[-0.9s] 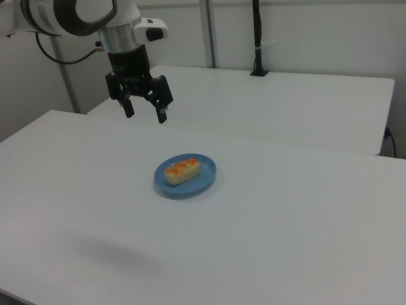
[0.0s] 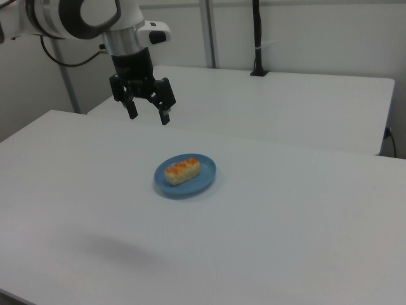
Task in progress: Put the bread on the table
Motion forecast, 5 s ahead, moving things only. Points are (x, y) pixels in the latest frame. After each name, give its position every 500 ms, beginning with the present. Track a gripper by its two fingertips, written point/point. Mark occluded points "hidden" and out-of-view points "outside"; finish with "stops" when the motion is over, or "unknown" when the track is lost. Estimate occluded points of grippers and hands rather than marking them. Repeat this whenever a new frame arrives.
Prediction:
bread with orange topping: (182, 172) (182, 172) (182, 171) (181, 169) (183, 169) (189, 171) (198, 164) (228, 185) (261, 215) (269, 230) (275, 237)
gripper: (165, 122)/(136, 117) (187, 137)/(161, 133) (186, 164)/(170, 153) (186, 180)/(174, 167) (183, 176)/(178, 171) (185, 173)/(183, 170) (187, 158)/(185, 156) (243, 183)/(239, 183) (266, 217)/(261, 217) (279, 234)/(274, 234) (295, 236)/(264, 235)

